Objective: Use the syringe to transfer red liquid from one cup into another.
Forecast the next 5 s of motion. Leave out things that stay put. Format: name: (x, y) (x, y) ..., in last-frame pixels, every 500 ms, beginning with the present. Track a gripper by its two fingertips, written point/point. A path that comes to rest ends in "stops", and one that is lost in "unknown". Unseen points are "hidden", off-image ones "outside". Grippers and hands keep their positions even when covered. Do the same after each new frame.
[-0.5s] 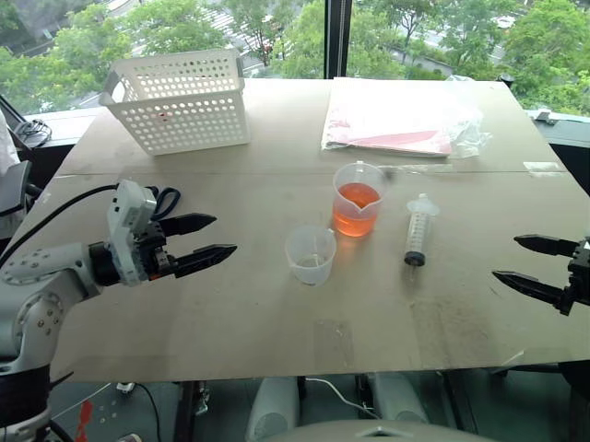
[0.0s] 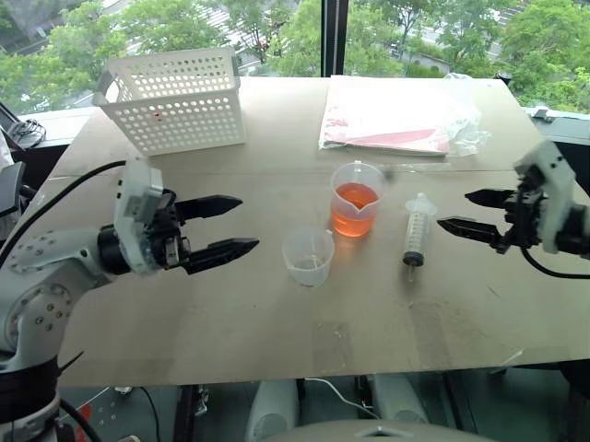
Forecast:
clear plastic syringe: (417, 232) (415, 232) (413, 231) (410, 231) (450, 159) (394, 83) (363, 155) (357, 154) (354, 155) (360, 156) (363, 154)
left gripper: (259, 241)/(242, 202) (268, 256)/(250, 212) (276, 270)/(258, 222) (285, 283)/(265, 231) (286, 270)/(264, 219) (279, 226)/(254, 183) (278, 136)/(238, 104) (335, 108)/(301, 74) (356, 113)/(333, 74) (365, 107)/(364, 99) (366, 100)/(365, 93)
right gripper: (436, 221)/(464, 195) (422, 221)/(446, 201) (407, 220)/(427, 208) (395, 219)/(415, 213) (436, 153)/(453, 150) (379, 73)/(400, 66) (349, 153)/(371, 144) (343, 152)/(366, 141) (339, 156)/(362, 145) (347, 157)/(370, 145) (348, 157)/(372, 145)

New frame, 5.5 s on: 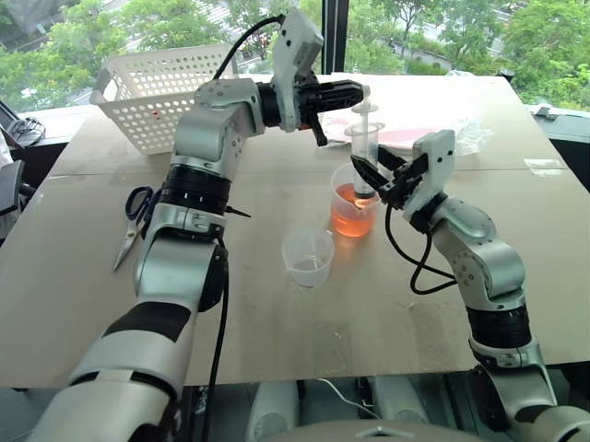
clear plastic syringe: (365, 152) (361, 144) (359, 116) (358, 102) (315, 171) (303, 199) (304, 198) (301, 209) (299, 214) (335, 169) (395, 92)
left gripper: (367, 94)/(365, 88) (360, 90)/(353, 80) (331, 118)/(307, 91) (277, 214)/(262, 178) (252, 237)/(234, 195) (272, 166)/(247, 122) (305, 142)/(291, 113) (305, 157)/(303, 150) (302, 167)/(301, 161) (294, 163)/(285, 150) (281, 157)/(257, 132)
right gripper: (350, 157)/(373, 146) (347, 152)/(370, 141) (341, 124)/(369, 113) (338, 111)/(367, 97) (301, 187)/(324, 166) (291, 216)/(311, 192) (293, 213)/(312, 191) (289, 220)/(307, 197) (286, 222)/(305, 198) (321, 170)/(344, 150) (381, 86)/(408, 72)

